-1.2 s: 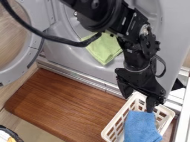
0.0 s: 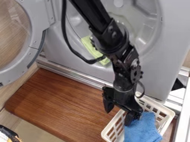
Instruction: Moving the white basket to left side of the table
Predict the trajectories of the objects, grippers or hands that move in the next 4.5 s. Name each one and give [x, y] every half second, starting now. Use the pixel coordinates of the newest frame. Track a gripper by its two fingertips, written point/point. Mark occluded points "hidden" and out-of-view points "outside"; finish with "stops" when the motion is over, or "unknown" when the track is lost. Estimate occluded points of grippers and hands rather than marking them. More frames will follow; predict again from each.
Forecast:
white plastic basket: [138, 125] [139, 126] [139, 127] [124, 118] [101, 104] [82, 96] [76, 96] [72, 97] stops
blue cloth: [140, 130] [141, 131] [141, 132] [125, 123] [103, 109] [85, 101] [79, 101] [76, 102] stops
black robot gripper: [108, 113]/[127, 125] [114, 117]/[125, 124] [118, 119]/[123, 123] [104, 109]/[109, 113] [83, 95]/[88, 99] [66, 89]/[70, 92] [60, 90]/[65, 93] [53, 91]/[67, 94] [48, 90]/[67, 94] [51, 83]/[70, 87]

